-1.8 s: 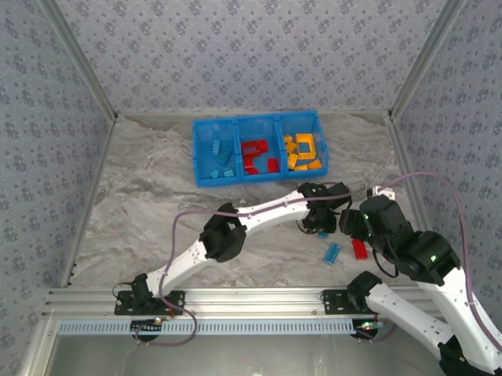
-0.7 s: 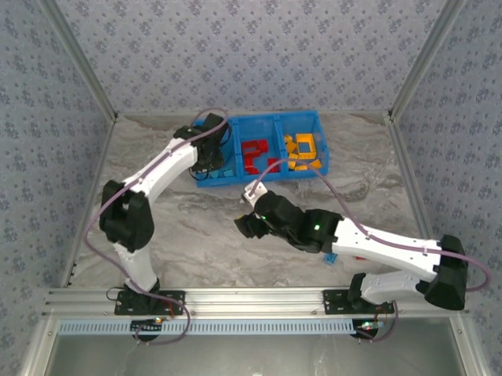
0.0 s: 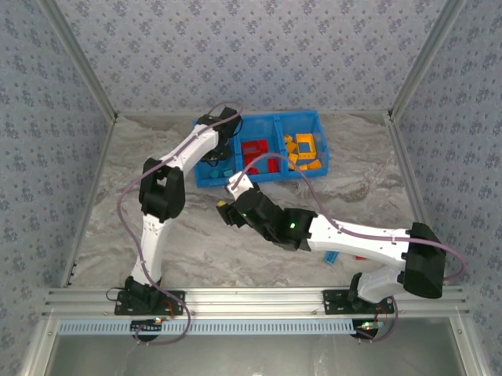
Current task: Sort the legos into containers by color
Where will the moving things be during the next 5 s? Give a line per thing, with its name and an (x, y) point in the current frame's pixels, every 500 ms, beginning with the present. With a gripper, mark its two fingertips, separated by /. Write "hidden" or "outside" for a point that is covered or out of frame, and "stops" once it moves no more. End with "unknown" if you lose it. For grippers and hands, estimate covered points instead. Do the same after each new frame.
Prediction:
blue lego brick: (332, 253) (332, 253) (332, 253) (332, 253) (331, 253) hidden hidden hidden (213, 162) stops
robot's left gripper: (205, 158)/(215, 157) (209, 156)/(226, 154) (289, 210)/(305, 217) (323, 244)/(338, 257) (324, 248)/(336, 258) (327, 249)/(332, 254) (289, 215)/(296, 218) (218, 169)/(225, 169) (212, 157)/(219, 156) (207, 158)/(221, 156) (188, 156)/(215, 147)
robot's right gripper: (222, 202)/(242, 189) (243, 199)/(264, 189) (333, 199)/(353, 202) (377, 214)/(398, 223) (375, 216)/(396, 227) (373, 216)/(394, 226) (332, 212)/(356, 214) (241, 201)/(263, 191) (221, 195)/(242, 184) (224, 197)/(245, 187) (256, 182)/(287, 176)

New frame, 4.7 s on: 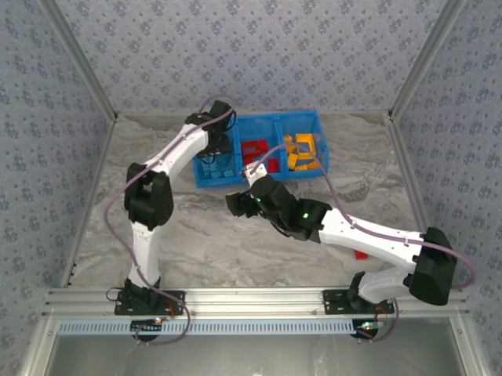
red lego brick: (359, 248) hidden hidden hidden (359, 248) (359, 248) (359, 248) (349, 252) (328, 257) stops
robot's left gripper: (205, 153)/(221, 150) (177, 172)/(204, 163) (125, 218)/(152, 202) (143, 197)/(173, 188) (162, 203)/(187, 189) (181, 212)/(206, 203) (180, 208)/(205, 199) (177, 206)/(201, 195) (179, 204)/(203, 194) (180, 200)/(204, 191) (184, 200)/(208, 191)
robot's right gripper: (231, 195)/(253, 185) (289, 179)/(321, 179) (345, 195)/(376, 204) (349, 194)/(380, 204) (361, 205)/(394, 219) (348, 235)/(373, 254) (356, 217)/(375, 238) (341, 227)/(358, 248) (312, 232)/(330, 250) (322, 237)/(340, 259) (317, 247)/(336, 269)

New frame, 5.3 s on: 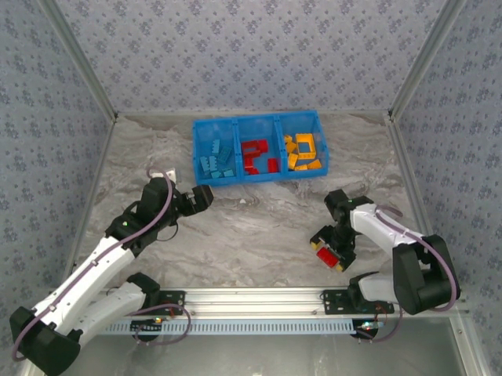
red lego brick: (327, 257) (327, 257) (302, 214) (272, 173) (260, 158) stops
robot's left gripper: (184, 199)/(208, 191) (185, 200)/(209, 192) (196, 196)/(215, 191) (207, 170)/(227, 164) (195, 168)/(221, 162) (190, 168)/(216, 161) (184, 170)/(211, 164) (156, 199)/(185, 190) (134, 221)/(164, 209) (132, 206)/(160, 202) (140, 184)/(166, 180)
robot's right gripper: (317, 250)/(336, 267) (319, 252)/(334, 264) (297, 214)/(313, 223) (267, 171)/(283, 177) (250, 150)/(264, 157) (250, 151)/(266, 161) (250, 145)/(268, 155) (293, 169)/(322, 176) (361, 207)/(390, 223) (339, 196)/(367, 199) (341, 183)/(368, 186)

